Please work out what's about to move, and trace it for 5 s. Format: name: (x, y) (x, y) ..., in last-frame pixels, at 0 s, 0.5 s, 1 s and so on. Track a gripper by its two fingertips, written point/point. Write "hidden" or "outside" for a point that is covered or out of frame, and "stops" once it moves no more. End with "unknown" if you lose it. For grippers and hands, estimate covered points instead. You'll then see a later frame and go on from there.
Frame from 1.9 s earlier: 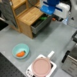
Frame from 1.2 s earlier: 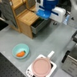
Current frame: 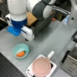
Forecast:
gripper: (18, 34)/(26, 40) (15, 40)/(22, 46) (16, 43)/(24, 49) (17, 44)/(24, 50) (17, 45)/(25, 50) (18, 46)/(25, 52) (18, 48)/(25, 53) (18, 49)/(25, 55) (18, 49)/(25, 55) (20, 52)/(24, 55) (21, 53)/(23, 54)

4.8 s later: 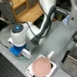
orange toy carrot: (21, 54) (20, 51) (20, 50) (23, 52) (31, 58) (34, 61) (37, 65) (39, 68) (39, 67) (38, 67) (38, 67)
gripper: (21, 53)/(23, 54) (20, 52)/(22, 53) (20, 48)/(22, 50) (23, 50)/(25, 52) (31, 57)/(33, 58) (34, 59)/(36, 61) (38, 64)/(40, 66) (40, 65)/(42, 67) (38, 64)/(44, 69) (36, 63)/(45, 70) (36, 63)/(45, 70)

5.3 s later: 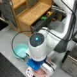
gripper: (36, 63)/(45, 70) (36, 63)/(45, 70) (36, 63)/(45, 70) (36, 63)/(45, 70) (36, 63)/(45, 70) (36, 62)/(45, 70) (36, 61)/(45, 69) (34, 57)/(43, 64) (33, 53)/(43, 58) (37, 46)/(47, 51) (43, 35)/(53, 39)

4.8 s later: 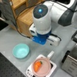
gray fabric drawer: (41, 21) (41, 21) (41, 21) (41, 21) (41, 21) (41, 21) (41, 21) (41, 21) (41, 21) (42, 22) (43, 22)
gripper: (41, 39)/(51, 44) (44, 31)/(54, 35) (45, 27)/(55, 31) (45, 22)/(55, 26) (46, 22)/(55, 26) (44, 20)/(53, 24) (42, 18)/(51, 22) (43, 20)/(52, 23) (44, 21)/(52, 25) (45, 22)/(53, 25) (49, 24)/(57, 28)

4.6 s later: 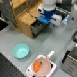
gray fabric drawer: (42, 22) (43, 23) (45, 24) (46, 25) stops
gripper: (45, 22)/(54, 26) (50, 24)/(58, 28) (52, 26)/(61, 30) (51, 26)/(60, 31) (48, 25)/(56, 29) (47, 25)/(55, 29) (47, 25)/(56, 29) (48, 29)/(58, 33) (45, 39)/(56, 43) (43, 44)/(53, 50) (39, 56)/(49, 62)

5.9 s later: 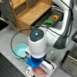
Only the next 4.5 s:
orange toy carrot: (38, 66) (38, 66) (38, 66) (38, 67) (38, 68) (38, 68) (38, 66) (39, 62) (39, 57) (40, 52)
pink pan with white handle: (42, 66) (42, 66) (42, 66) (43, 67) (43, 67) stops
gripper: (35, 63)/(44, 70) (35, 63)/(44, 70) (35, 62)/(44, 69) (37, 63)/(44, 69) (37, 64)/(41, 67) (37, 64)/(41, 67) (37, 62)/(41, 64) (36, 59)/(41, 60) (36, 55)/(41, 54) (36, 51)/(40, 49)

